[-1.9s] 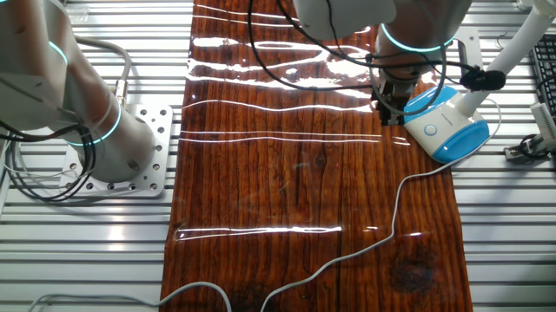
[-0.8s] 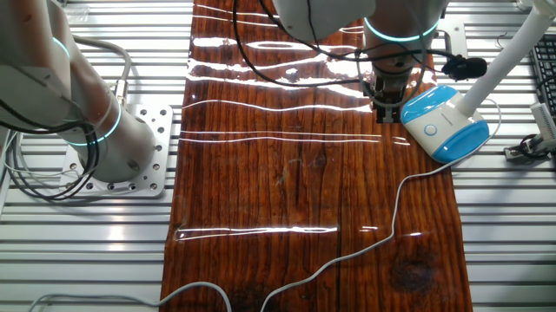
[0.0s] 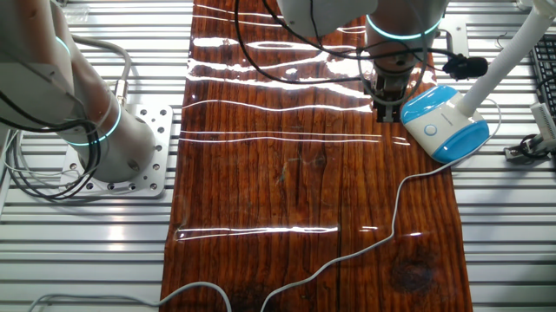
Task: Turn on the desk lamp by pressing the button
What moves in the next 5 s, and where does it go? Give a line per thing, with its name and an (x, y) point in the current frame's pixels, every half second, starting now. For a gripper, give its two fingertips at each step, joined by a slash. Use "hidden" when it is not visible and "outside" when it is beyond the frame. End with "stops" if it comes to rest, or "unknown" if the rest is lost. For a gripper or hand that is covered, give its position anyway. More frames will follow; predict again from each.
gripper: (384, 117)/(384, 117) (388, 117)/(388, 117) (397, 118)/(397, 118) (407, 125)/(407, 125) (418, 123)/(418, 123) (424, 124)/(424, 124) (425, 125)/(425, 125) (429, 123)/(429, 123) stops

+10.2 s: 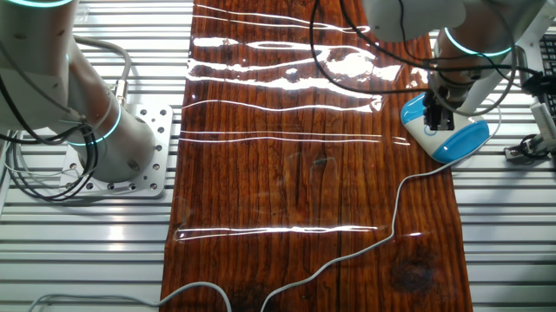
gripper: (429, 124)/(429, 124) (432, 124)/(432, 124) (432, 125)/(432, 125) (434, 126)/(434, 126) (432, 127)/(432, 127) (431, 128)/(431, 128) (429, 130)/(429, 130) (430, 132)/(430, 132) (431, 132)/(431, 132) (440, 129)/(440, 129) (442, 128)/(442, 128)

